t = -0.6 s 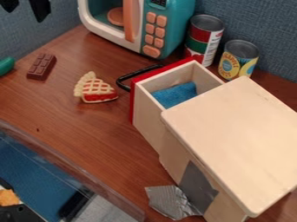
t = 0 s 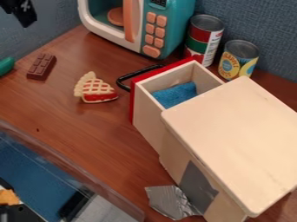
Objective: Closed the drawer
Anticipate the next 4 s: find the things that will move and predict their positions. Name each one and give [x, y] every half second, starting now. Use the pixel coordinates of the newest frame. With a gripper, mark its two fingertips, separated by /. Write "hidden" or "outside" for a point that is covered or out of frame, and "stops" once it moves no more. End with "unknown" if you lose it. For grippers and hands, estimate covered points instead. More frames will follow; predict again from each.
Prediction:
wooden drawer with red front and black handle: [175, 105] [175, 105] [175, 105] [175, 105] [175, 105] [179, 108] [191, 119] [209, 136] [213, 139]
toy pie slice: [94, 89] [94, 89] [94, 89] [94, 89] [90, 87] [90, 75] [95, 65] stops
blue cloth: [175, 95] [175, 95] [175, 95] [175, 95] [175, 95] [178, 98] [181, 101] hidden hidden
black robot gripper: [8, 13]/[28, 26] [23, 25]/[45, 27] [39, 38]/[62, 29] [68, 56]/[94, 48] [94, 75]/[120, 67] [106, 91]/[132, 81] [110, 110]/[137, 98] [115, 132]/[145, 120] [117, 136]/[148, 124]

